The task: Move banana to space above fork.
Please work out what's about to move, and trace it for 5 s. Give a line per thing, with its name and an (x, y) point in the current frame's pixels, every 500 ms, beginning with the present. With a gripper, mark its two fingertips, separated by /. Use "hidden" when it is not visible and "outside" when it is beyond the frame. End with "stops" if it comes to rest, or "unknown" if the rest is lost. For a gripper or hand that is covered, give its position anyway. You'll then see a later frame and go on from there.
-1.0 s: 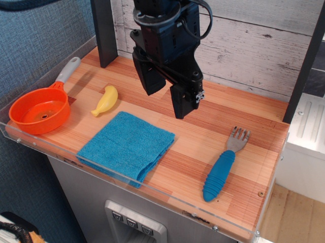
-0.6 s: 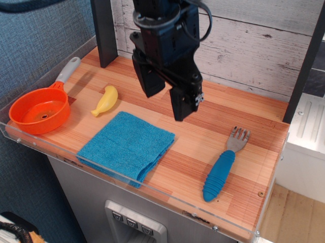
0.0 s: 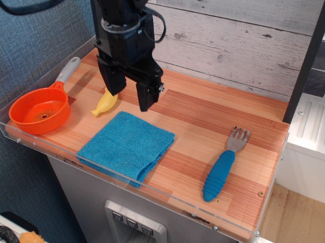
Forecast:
yellow toy banana: (106, 101) (106, 101) (106, 101) (106, 101) (106, 101) (101, 99) (104, 100) (141, 87) (179, 73) (213, 83) (231, 96)
black robot gripper: (117, 93)/(146, 109) (93, 88)/(122, 97) (82, 91)/(109, 99) (86, 99)/(112, 106) (88, 104)/(114, 110) (93, 103)/(109, 109) (97, 103)/(112, 109) (135, 93)/(151, 96) (172, 83)/(190, 82) (207, 93)/(226, 88) (225, 106)/(242, 100)

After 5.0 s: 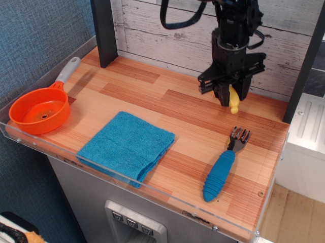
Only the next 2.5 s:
yellow toy banana: (231, 96) (230, 102) (225, 104) stops
black robot gripper: (225, 106)/(242, 100) (225, 112)/(242, 106) (216, 110)/(247, 105) (201, 86)/(237, 84) (167, 67)/(204, 69) (104, 53)/(141, 57)

